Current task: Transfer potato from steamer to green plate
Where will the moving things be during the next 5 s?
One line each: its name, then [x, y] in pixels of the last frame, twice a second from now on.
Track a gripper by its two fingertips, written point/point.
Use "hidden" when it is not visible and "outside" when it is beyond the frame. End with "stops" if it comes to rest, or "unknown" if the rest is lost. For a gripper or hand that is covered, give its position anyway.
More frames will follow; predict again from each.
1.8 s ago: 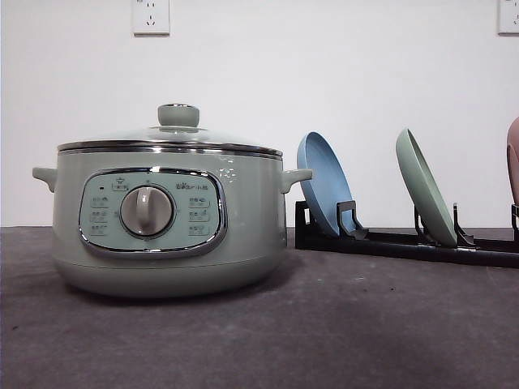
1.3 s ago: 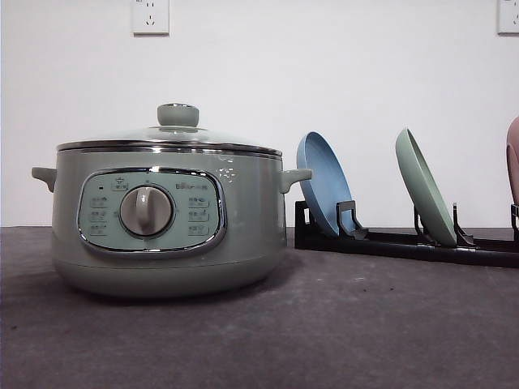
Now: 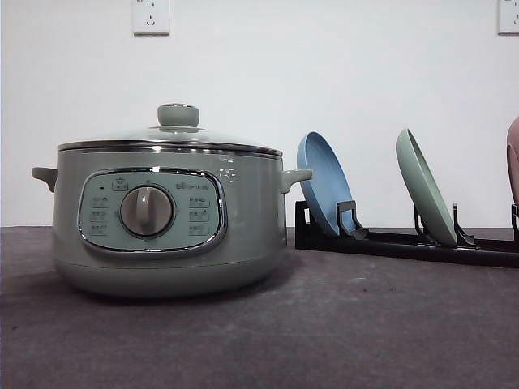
green plate: [427, 187] [427, 187] [427, 187] [427, 187] [427, 188] [428, 135] [430, 47] [478, 21] [465, 127] [441, 223] [429, 278]
right gripper: outside outside [370, 49]/[425, 85] [382, 110]/[426, 131] [392, 136]/[418, 141] outside outside outside [509, 126]/[517, 113] [466, 226]/[487, 207] [431, 300]/[457, 269]

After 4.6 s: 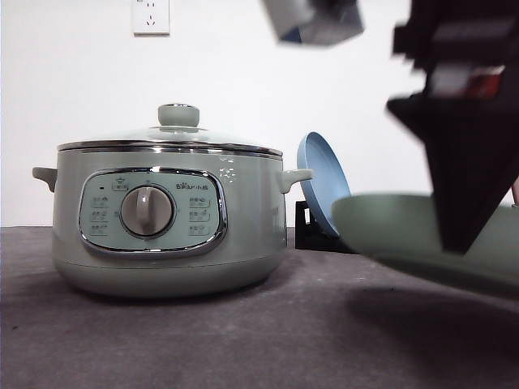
green plate: [436, 241] [427, 287] [420, 323] stops
left gripper: outside outside outside outside outside [52, 11]/[122, 0] [99, 79]/[168, 57] [122, 97]/[184, 78] [143, 111]/[197, 97] [160, 123]/[207, 113] [162, 123]/[203, 117]
right gripper: [456, 251]/[478, 231] [424, 312]/[451, 278] [382, 302]/[420, 276] [370, 76]/[424, 96] [430, 0]/[474, 8] outside outside outside outside outside outside

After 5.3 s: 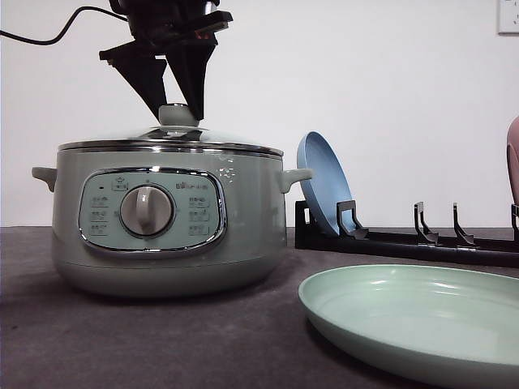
glass steamer lid: [171, 136] [176, 107] [163, 66] [120, 62] [86, 66] [54, 69] stops
left gripper: [163, 124]/[200, 120] [166, 90]/[203, 85] [151, 43]/[186, 37] [106, 40]/[141, 35] [64, 45]/[100, 41] [25, 49]/[62, 45] stops
right gripper: outside outside outside outside outside [312, 4]/[364, 49] [195, 72]/[251, 104] [150, 148]/[203, 166] [150, 190]/[205, 203] [156, 198]/[197, 205] [168, 167]/[201, 168]

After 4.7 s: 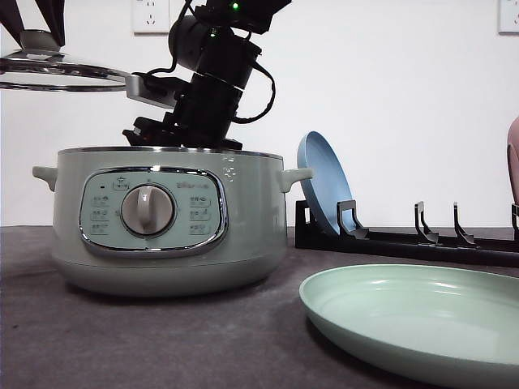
glass steamer lid: [54, 69] [54, 69] [54, 69] [54, 69] [54, 69] [54, 69] [54, 69] [54, 69] [54, 69] [54, 69] [85, 77]
brown potato: hidden hidden [202, 107] hidden hidden hidden [458, 265] [458, 293] [457, 299] stops
left gripper: [25, 49]/[62, 45] [25, 49]/[62, 45] [25, 49]/[62, 45] [25, 49]/[62, 45] [25, 49]/[62, 45] [25, 49]/[62, 45] [25, 49]/[62, 45] [25, 49]/[62, 45] [25, 49]/[62, 45] [25, 49]/[62, 45] [67, 55]/[105, 52]
right gripper: [161, 202]/[193, 205] [173, 144]/[206, 144] [182, 102]/[216, 99] outside outside outside [426, 265]/[476, 252] [419, 271]/[473, 261] outside outside outside

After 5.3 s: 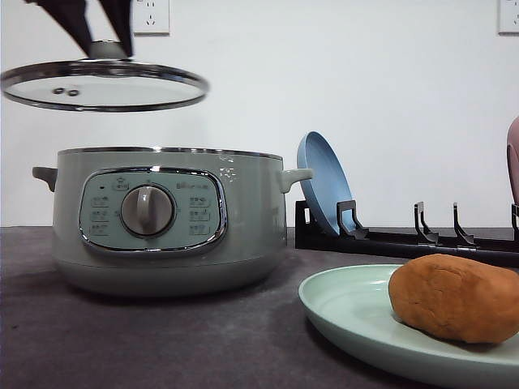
glass steamer lid: [105, 82] [155, 76] [163, 91] [158, 118] [164, 131] [170, 133] [174, 136] stops
left gripper: [92, 58]/[131, 56] [140, 50]/[181, 47] [151, 66]/[193, 64] [151, 96]/[192, 95] [157, 116]/[196, 113] [162, 118]/[200, 115] [166, 123]/[203, 119] [164, 124]/[206, 119] [149, 101]/[213, 92] [124, 1]/[191, 0] outside

